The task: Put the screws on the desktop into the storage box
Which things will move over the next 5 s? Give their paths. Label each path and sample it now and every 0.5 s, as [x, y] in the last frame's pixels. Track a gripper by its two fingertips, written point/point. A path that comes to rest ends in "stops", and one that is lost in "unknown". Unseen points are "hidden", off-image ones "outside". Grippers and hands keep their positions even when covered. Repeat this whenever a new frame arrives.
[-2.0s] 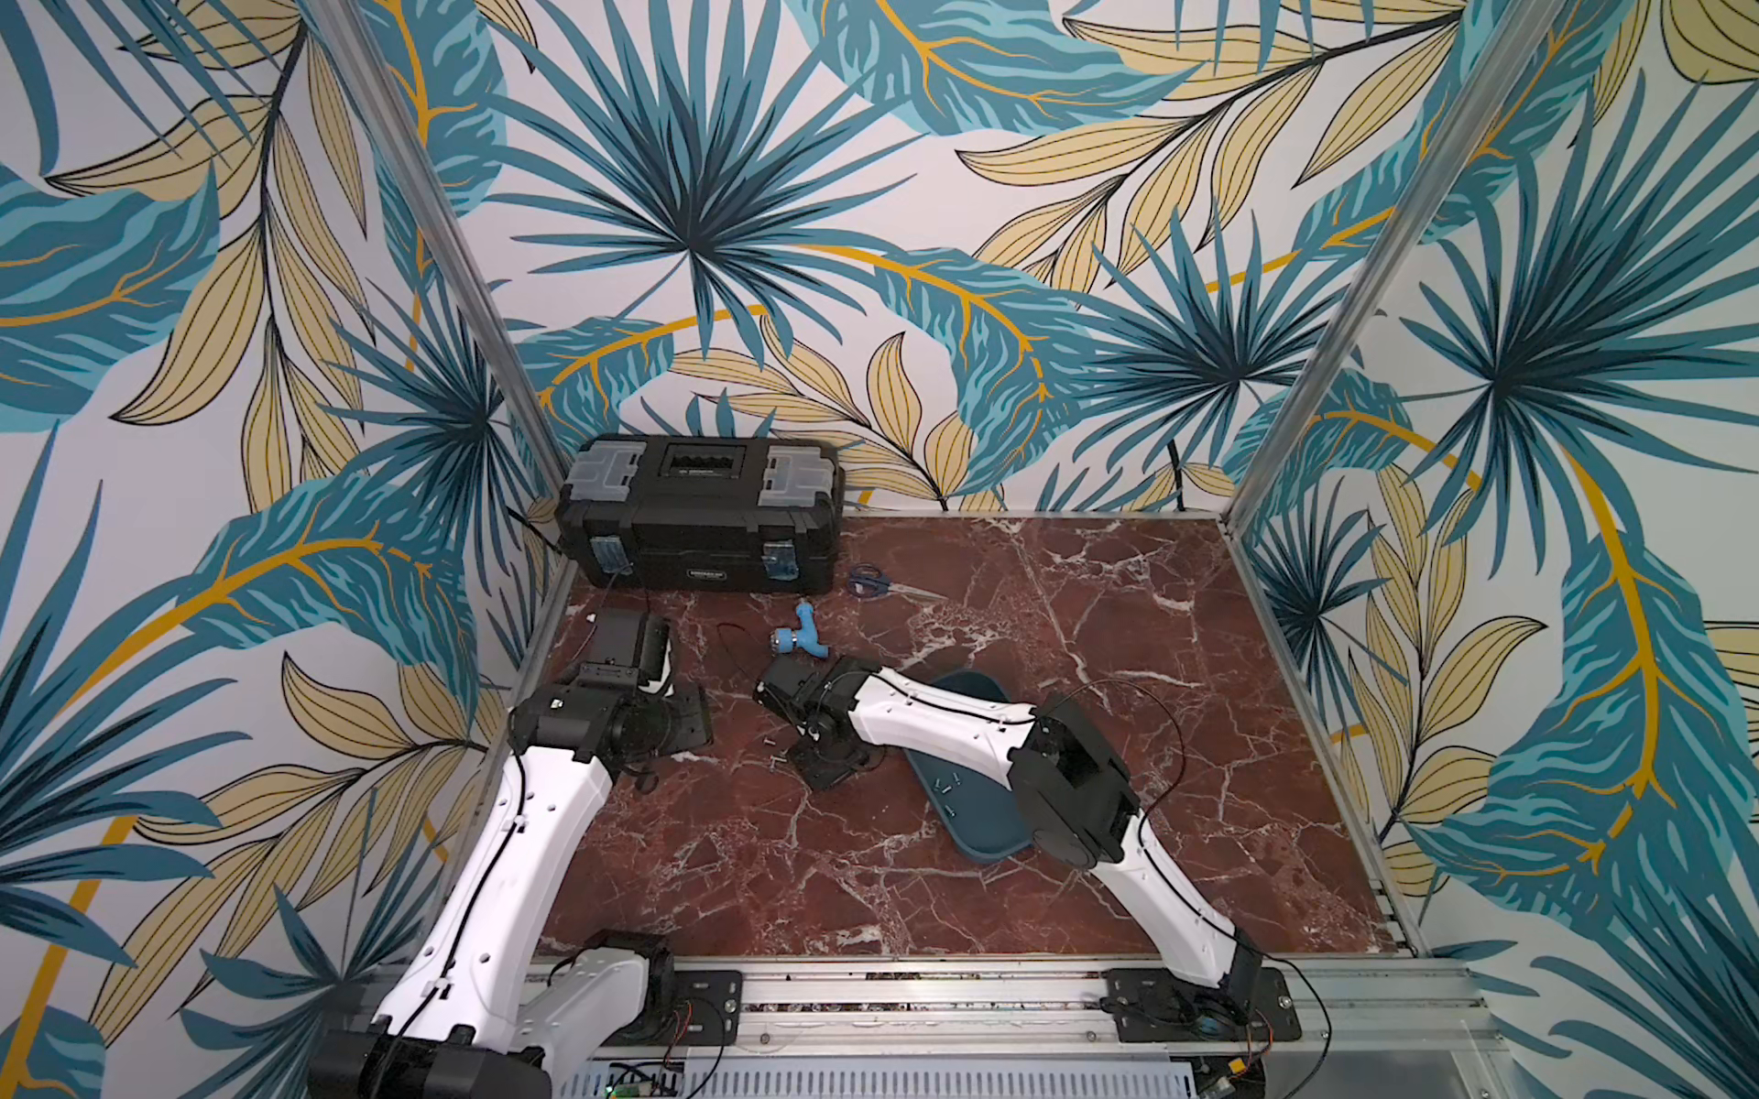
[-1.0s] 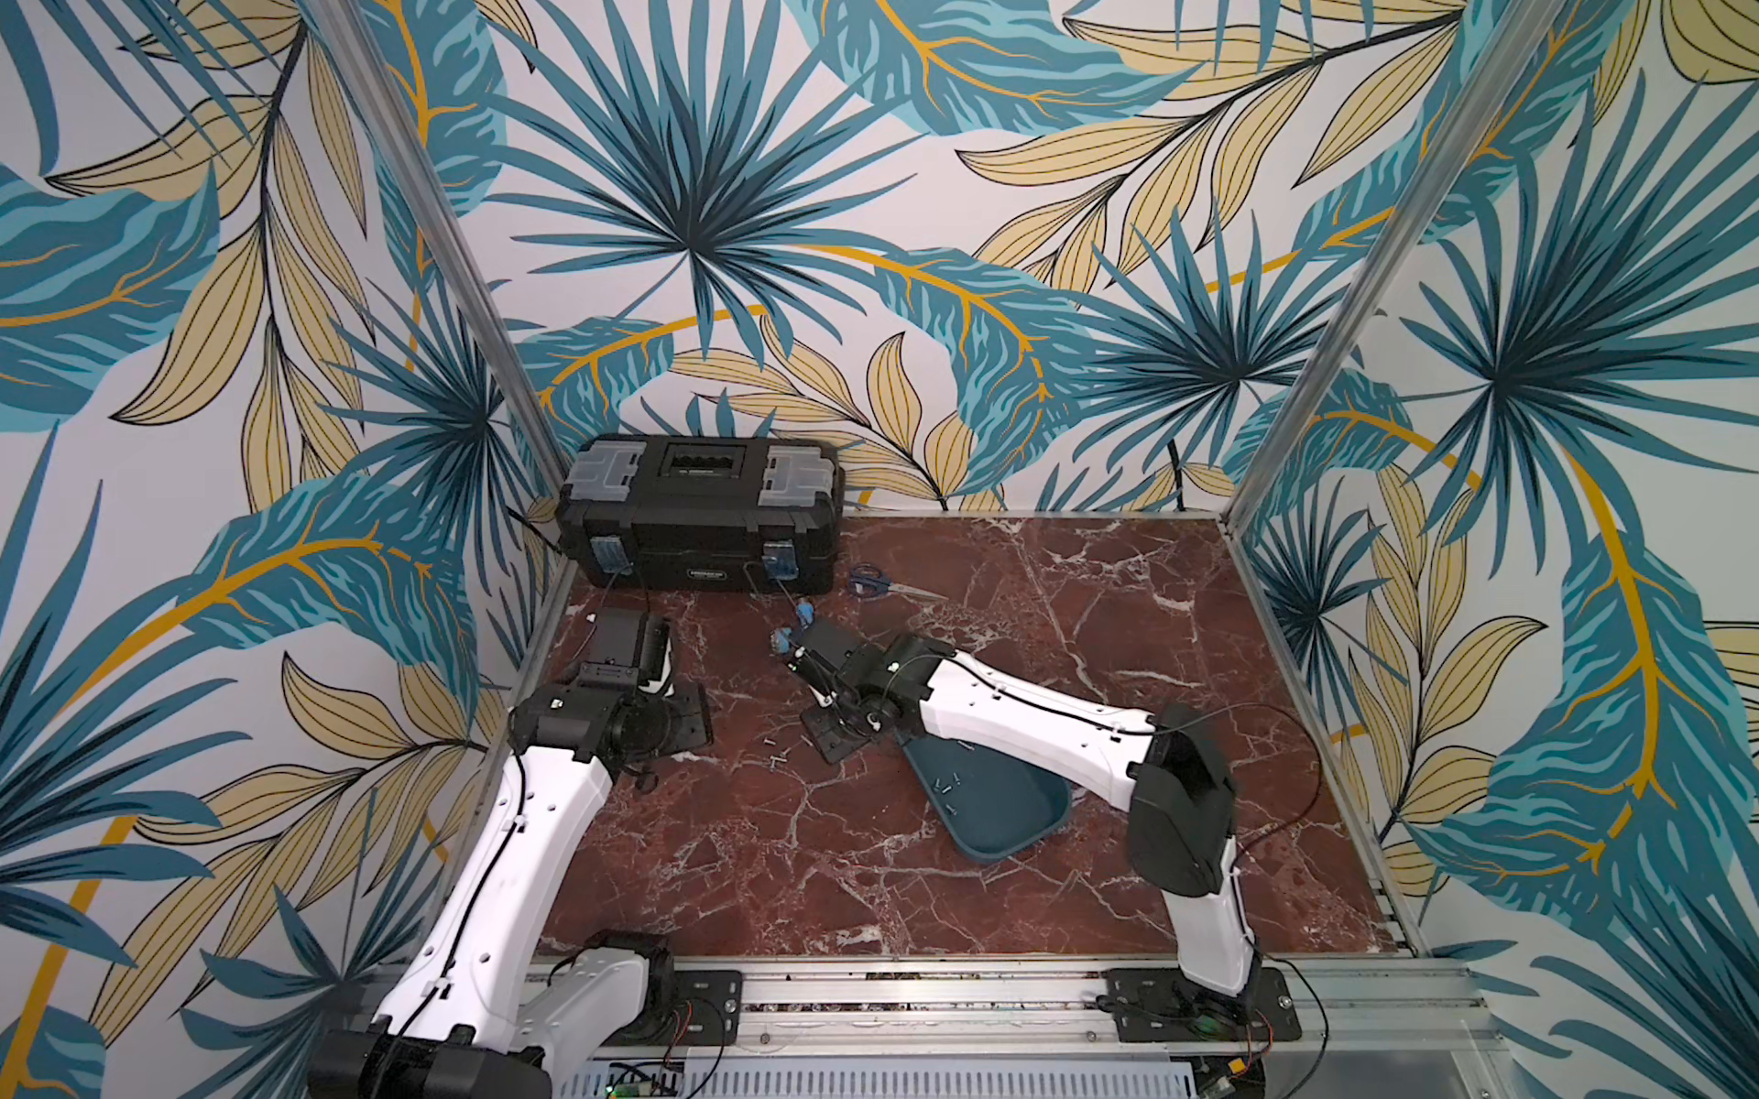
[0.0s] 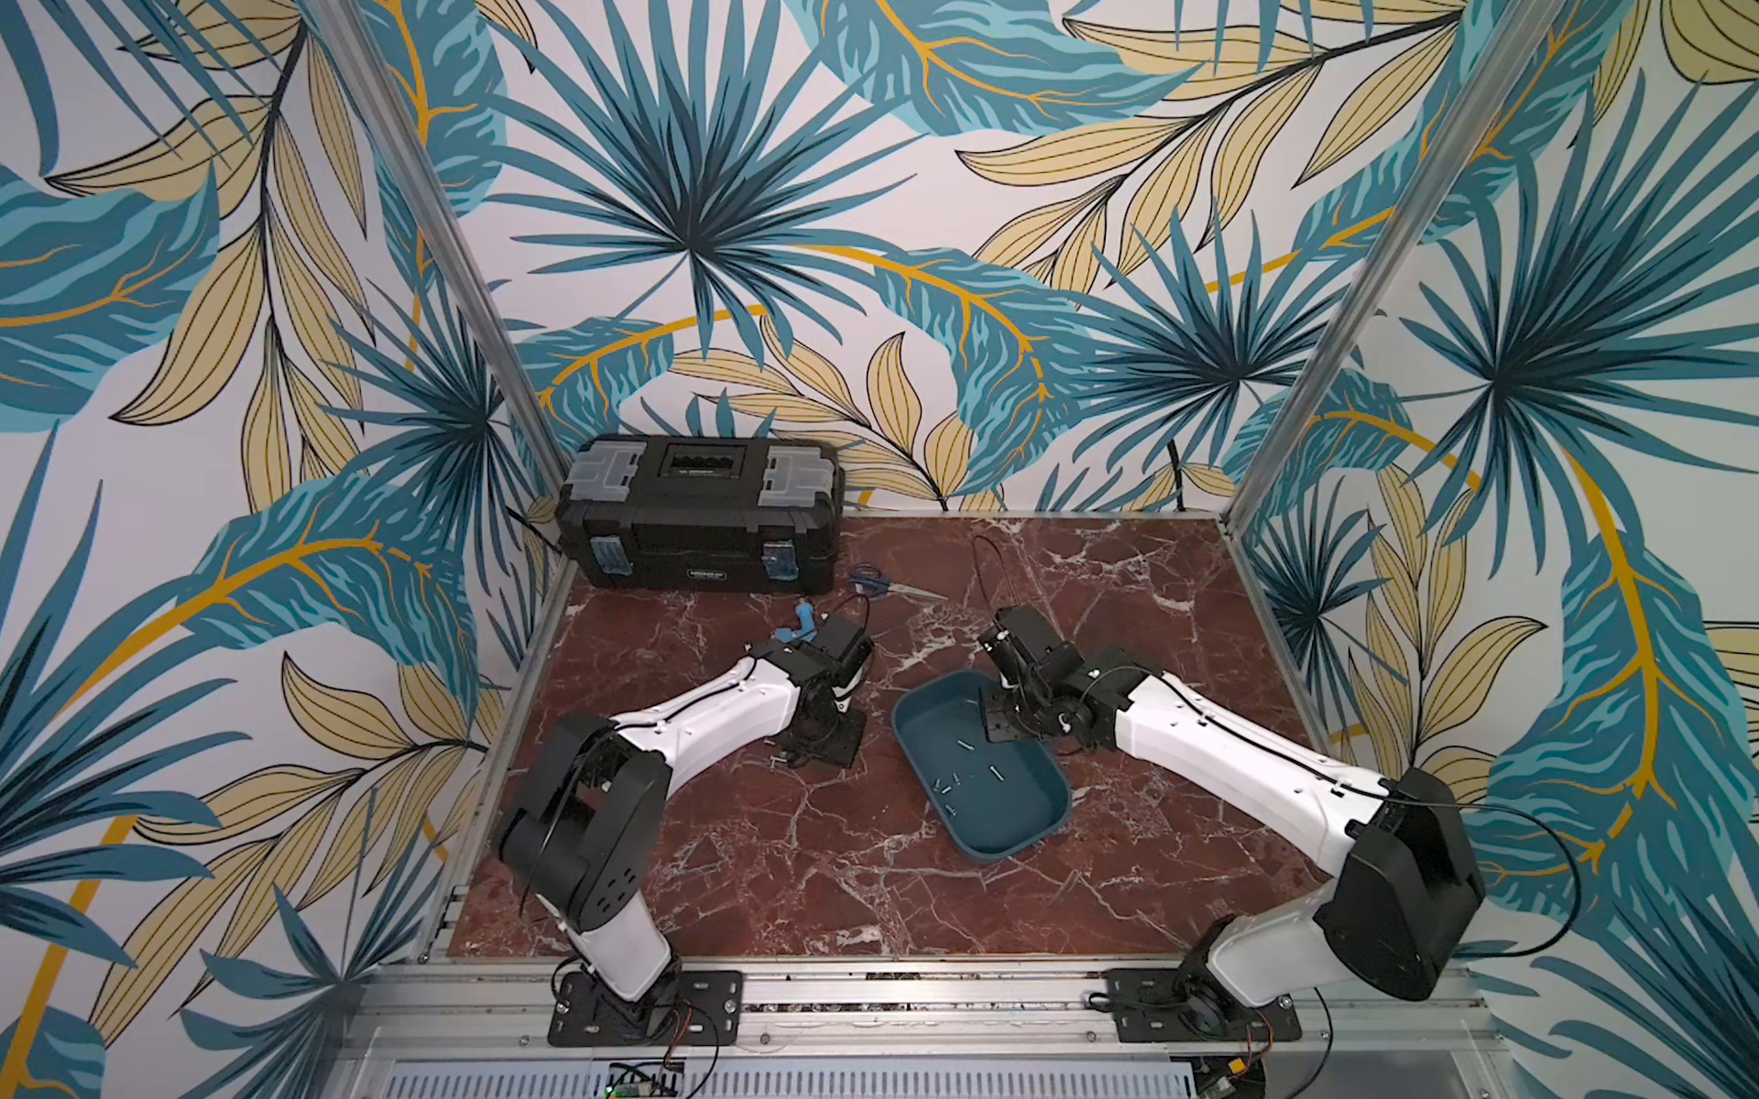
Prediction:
small silver screw: hidden [841, 734] [841, 734] [841, 733] [864, 726] [926, 730] [959, 760] [959, 756] [959, 756] hidden hidden
left gripper: [822, 742]/[841, 747] [833, 728]/[849, 736] [836, 729]/[848, 735] [838, 730]/[844, 733] [861, 724]/[866, 727] [912, 719]/[916, 726] [864, 712]/[868, 729] [707, 708]/[709, 727] [693, 723]/[693, 742] stops
right gripper: [992, 723]/[992, 706] [1006, 726]/[1006, 709] [1006, 729]/[1006, 712] [1006, 730]/[1006, 714] [1020, 722]/[1021, 706] [1045, 708]/[1048, 691] [1008, 704]/[1014, 689] [879, 714]/[888, 701] [815, 734]/[829, 723] [802, 740]/[816, 729] [802, 741]/[814, 730]

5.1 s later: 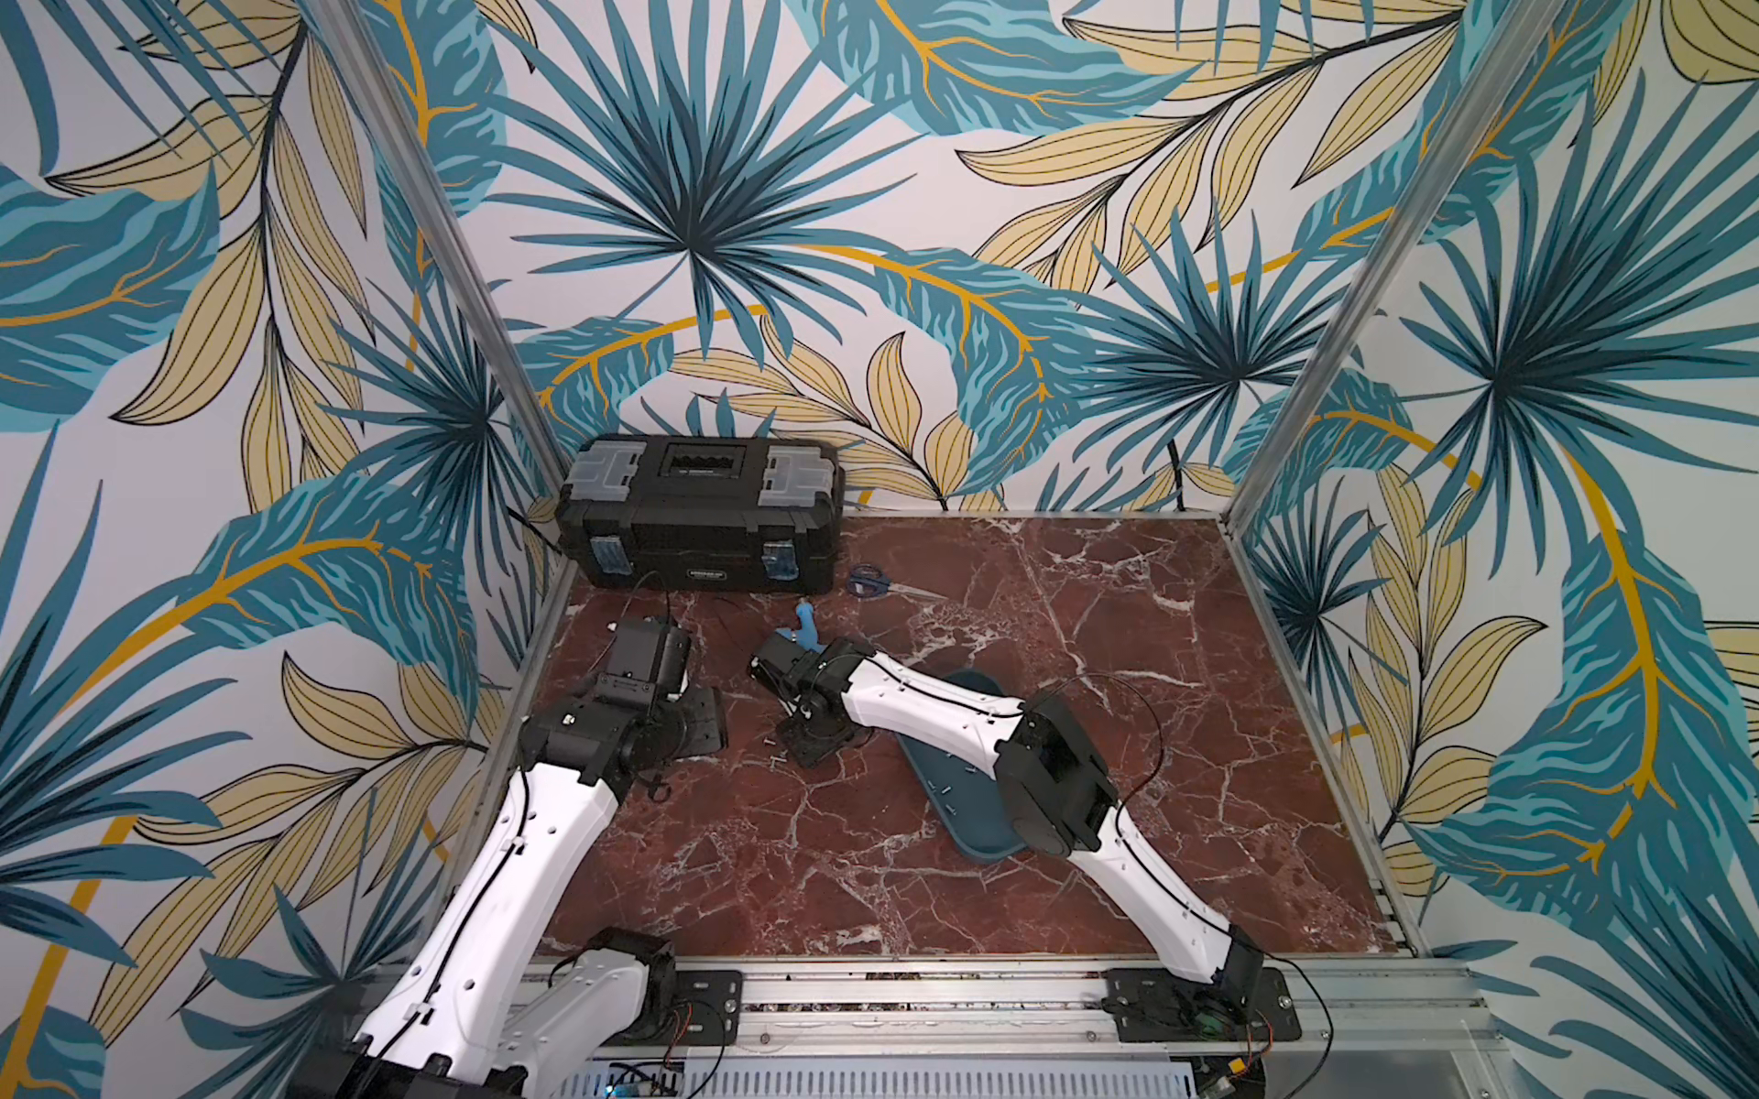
small silver screw: [805, 736] [805, 736] [808, 734] [819, 720] [943, 739] hidden hidden hidden hidden hidden hidden
left gripper: [698, 723]/[698, 742] [701, 723]/[701, 742] [704, 723]/[704, 742] [704, 723]/[704, 742] [718, 725]/[723, 744] [739, 736]/[749, 749] [754, 744]/[772, 748] [759, 738]/[779, 741] stops
right gripper: [802, 742]/[814, 731] [802, 739]/[808, 734] [805, 736]/[810, 731] [816, 723]/[822, 717] [942, 742]/[945, 736] [969, 755]/[973, 741] stops

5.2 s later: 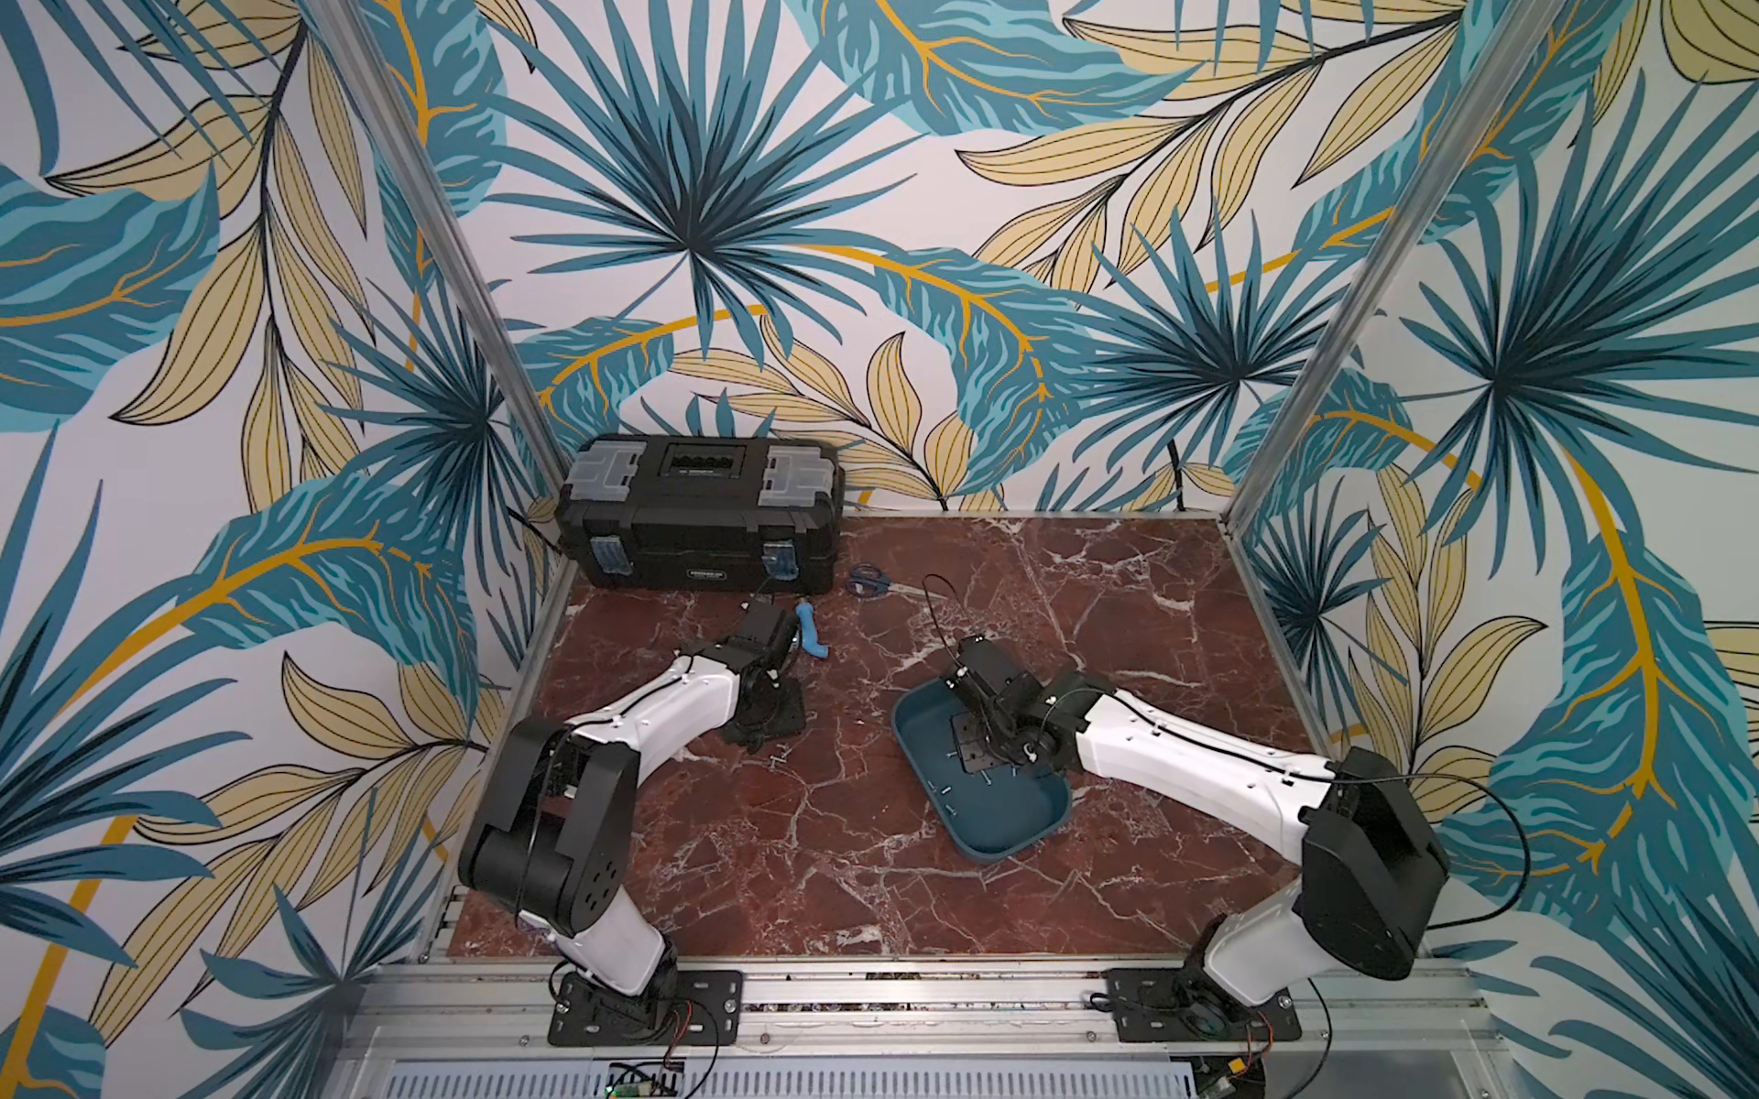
small silver screw: [772, 739] hidden hidden hidden hidden hidden hidden [772, 739] [775, 740] [811, 743] [913, 742]
left gripper: [761, 725]/[780, 728] [762, 731]/[779, 734] [764, 737]/[778, 740] [766, 741]/[776, 743] [765, 742]/[776, 745] [761, 744]/[778, 747] [762, 745]/[778, 748] [766, 741]/[777, 743] [772, 739]/[777, 742] [808, 740]/[814, 744] [910, 739]/[913, 745]
right gripper: [967, 753]/[970, 736] [966, 754]/[969, 737] [965, 755]/[968, 739] [965, 756]/[967, 739] [965, 756]/[967, 739] [964, 756]/[966, 739] [962, 756]/[965, 739] [962, 756]/[965, 739] [963, 756]/[966, 739] [989, 737]/[992, 720] [1039, 712]/[1042, 695]

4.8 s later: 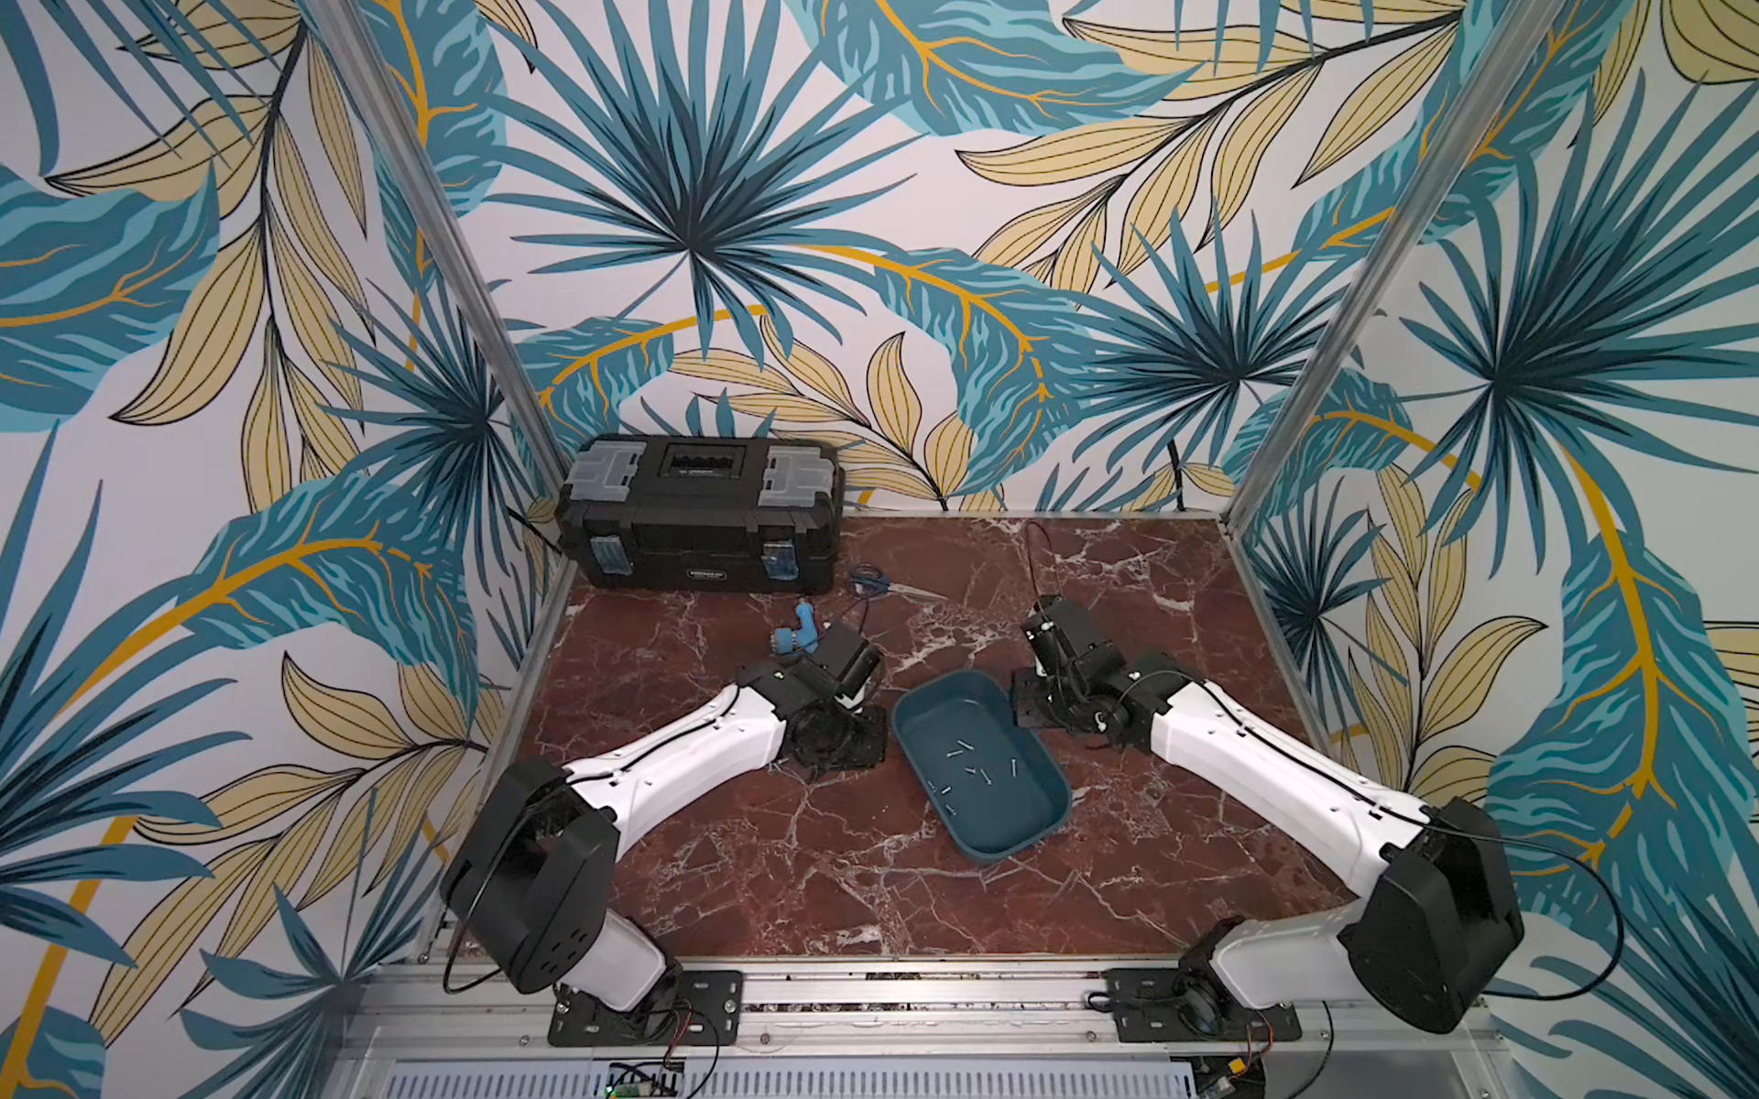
small silver screw: [860, 745] hidden hidden [948, 767] stops
small silver screw: [780, 761] [780, 761] [780, 761] [780, 761] [780, 761] [780, 761] [780, 761] [782, 760] [788, 756] [809, 755] [871, 736]
left gripper: [858, 742]/[863, 747] [916, 733]/[919, 745] [834, 722]/[837, 739] [701, 713]/[703, 732] stops
right gripper: [1025, 709]/[1028, 692] [1039, 715]/[1042, 698] [977, 723]/[982, 707] [868, 736]/[878, 723] [801, 758]/[815, 747] [793, 766]/[806, 755] [786, 764]/[797, 753] [786, 761]/[791, 755] [785, 759]/[791, 753] [807, 757]/[812, 752] [869, 739]/[874, 734]

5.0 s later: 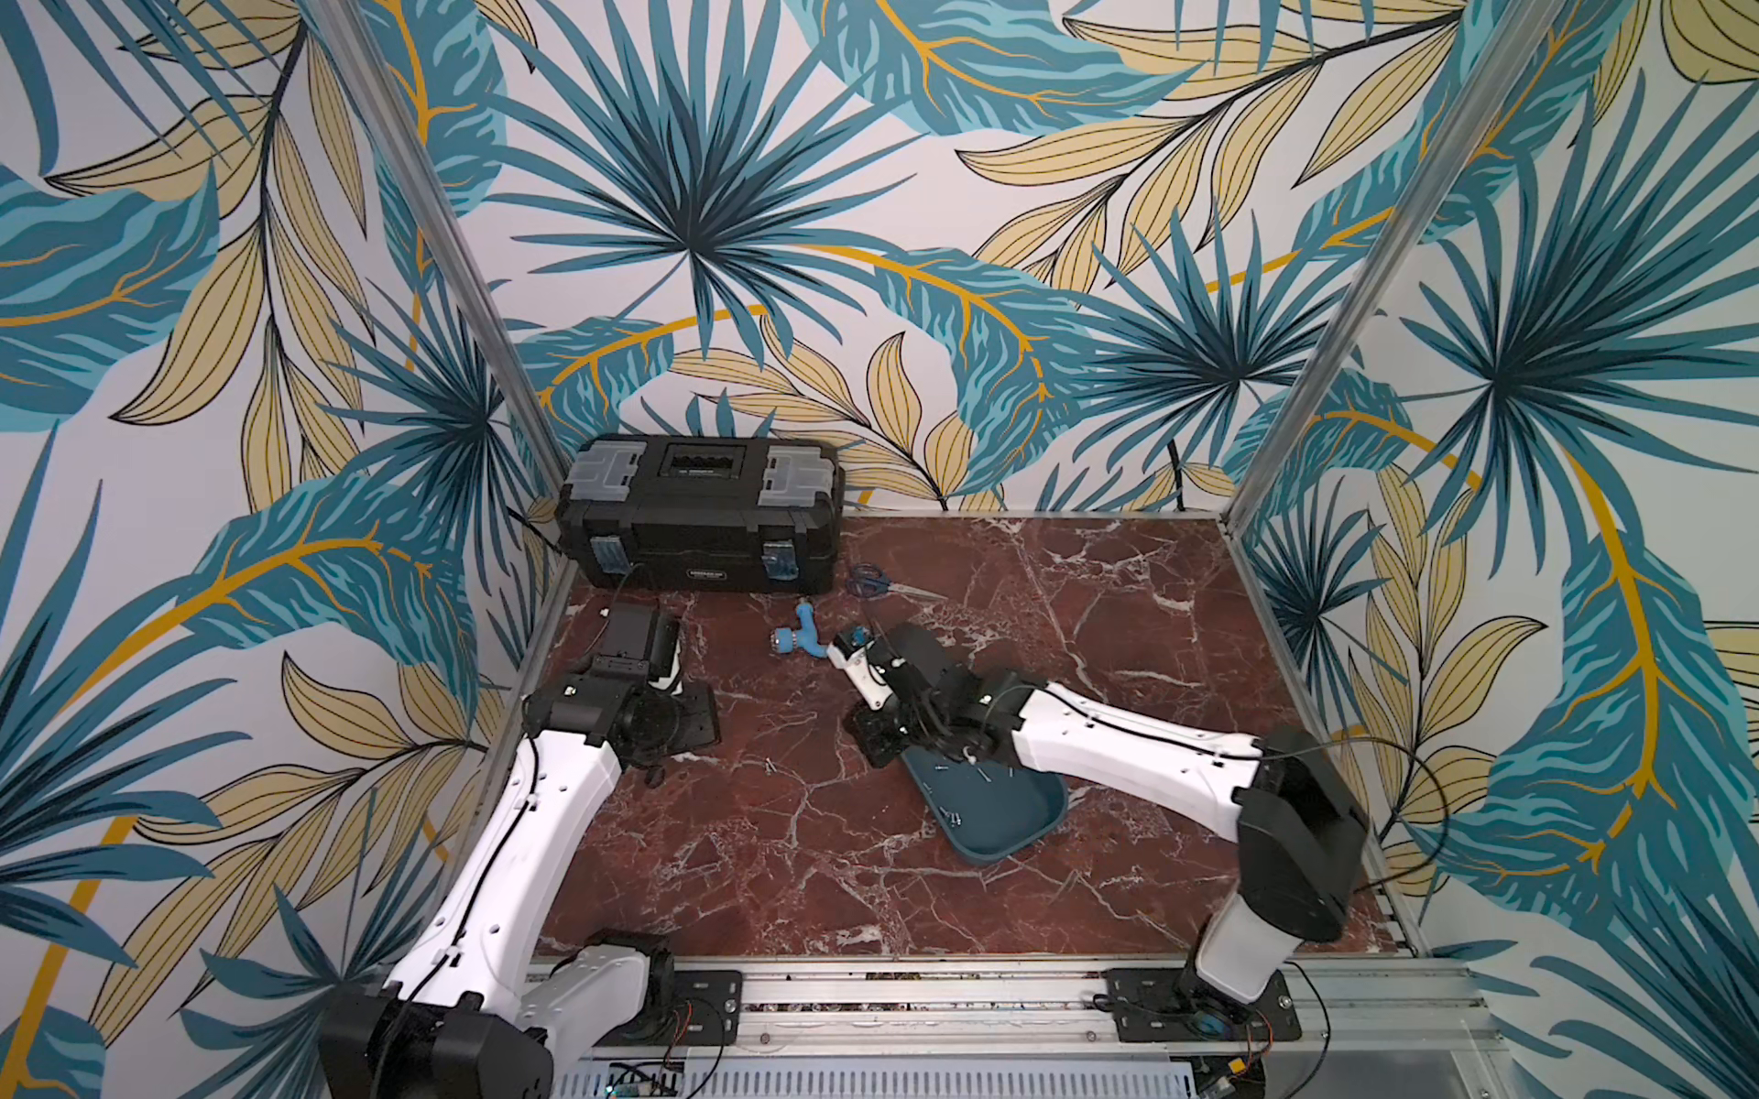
small silver screw: [871, 736] hidden [1011, 775] stops
left gripper: [695, 717]/[695, 736] [733, 728]/[743, 742] [750, 741]/[770, 746] [751, 750]/[769, 753] [754, 750]/[766, 753] [756, 750]/[761, 752] [767, 746]/[773, 749] [825, 739]/[830, 745] [931, 741]/[934, 758] [825, 706]/[828, 725] [672, 716]/[675, 735]
right gripper: [869, 739]/[874, 734] [975, 757]/[978, 742] [973, 750]/[976, 734] [973, 750]/[976, 734] [973, 750]/[976, 734] [973, 750]/[976, 734] [976, 747]/[979, 731] [992, 734]/[995, 717] [1049, 708]/[1052, 691] [996, 720]/[1000, 703] [834, 746]/[842, 730]

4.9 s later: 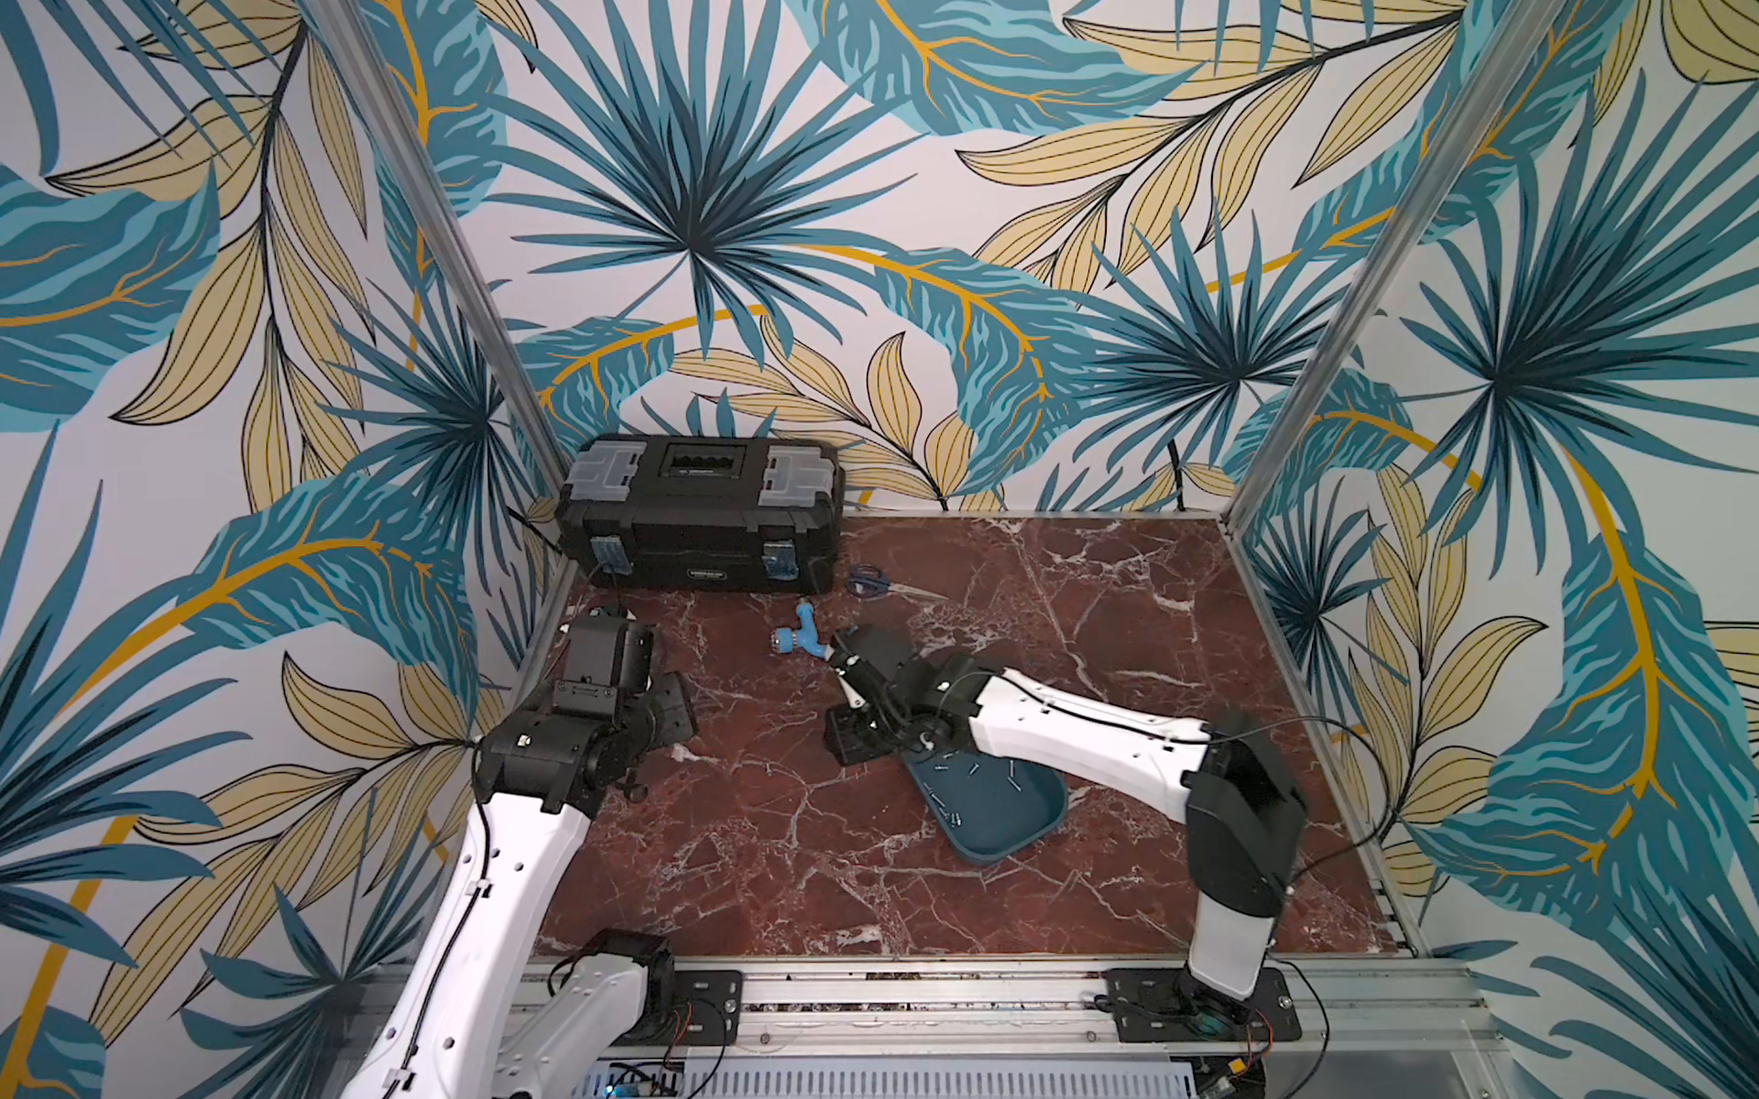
small silver screw: [772, 764] [772, 764] [772, 764] [772, 764] [772, 764] [804, 747] [898, 736] [967, 756] hidden [973, 767] [973, 767]
left gripper: [673, 714]/[676, 734] [667, 723]/[670, 742] [667, 725]/[670, 745] [668, 725]/[671, 745] [668, 725]/[671, 745] [668, 724]/[671, 743] [668, 723]/[671, 742] [671, 721]/[674, 741] [671, 709]/[681, 724] [659, 681]/[687, 686] [671, 662]/[705, 664]
right gripper: [847, 742]/[855, 725] [783, 762]/[793, 748] [765, 771]/[777, 758] [768, 768]/[777, 761] [770, 767]/[775, 761] [801, 750]/[807, 745] [897, 739]/[901, 733] [964, 757]/[967, 747] [1006, 734]/[1015, 723] [1122, 679]/[1148, 681] [1164, 654]/[1197, 661]

